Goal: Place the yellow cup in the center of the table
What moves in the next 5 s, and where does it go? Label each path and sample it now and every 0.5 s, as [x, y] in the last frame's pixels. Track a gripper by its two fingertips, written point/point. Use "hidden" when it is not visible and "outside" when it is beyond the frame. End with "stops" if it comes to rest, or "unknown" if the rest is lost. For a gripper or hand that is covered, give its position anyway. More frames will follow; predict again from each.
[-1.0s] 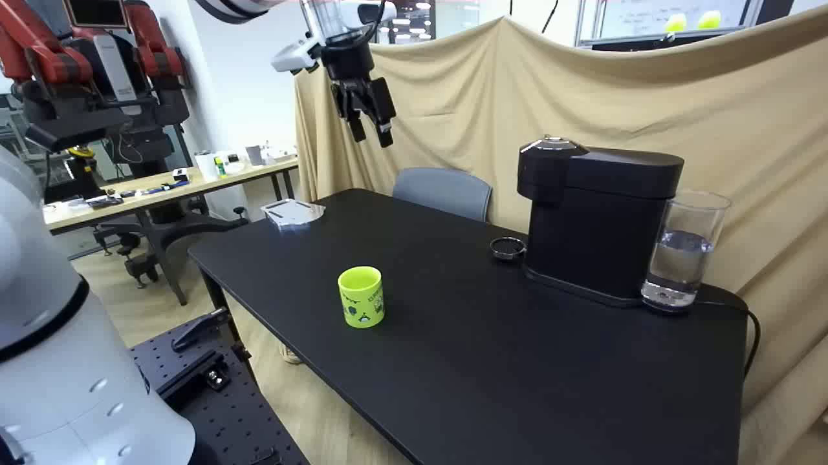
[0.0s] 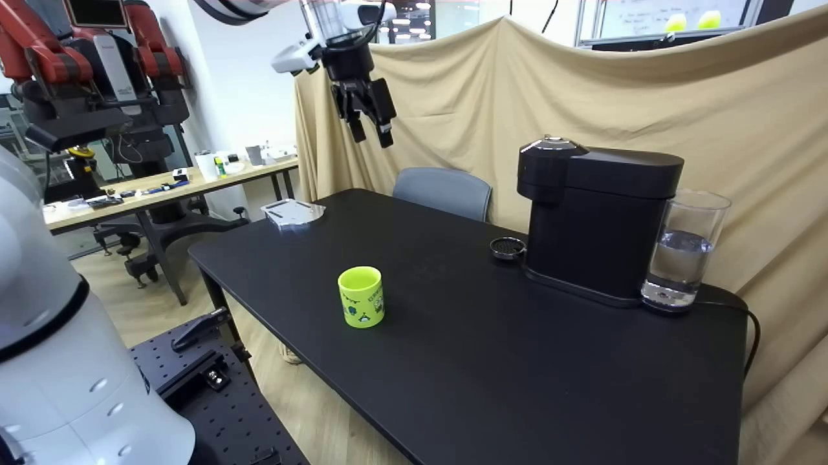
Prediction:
yellow-green mug: [361, 297] [361, 297] [361, 297] [361, 297] [362, 297] [364, 295] [367, 293] [372, 285] [383, 265] [394, 253] [398, 255]
black two-finger gripper: [360, 139]/[387, 145] [332, 175]/[364, 183] [324, 203]/[357, 212] [324, 226]/[359, 237] [328, 246]/[361, 257] [339, 258]/[361, 266] [350, 270]/[361, 274] [359, 272]/[363, 274] [366, 254]/[370, 254] [374, 244]/[379, 242] [380, 248]/[386, 245]

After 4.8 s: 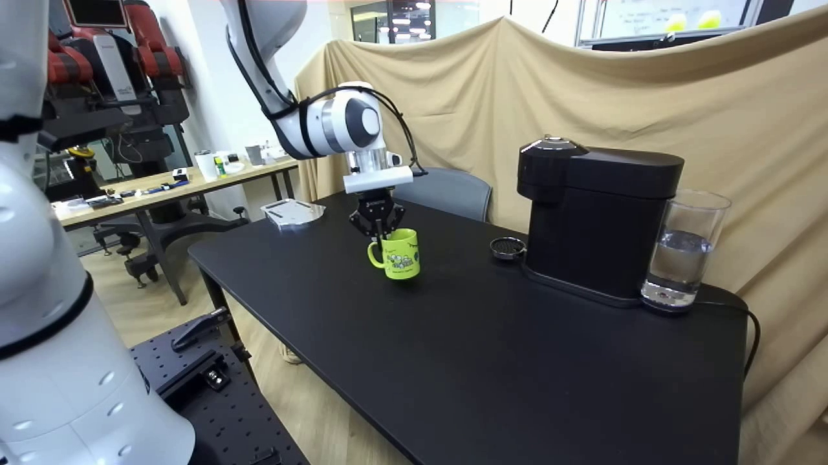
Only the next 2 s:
black two-finger gripper: [380, 247]/[386, 244] [380, 249]/[386, 247] [374, 251]/[391, 247] [366, 247]/[396, 243] [358, 238]/[399, 235]

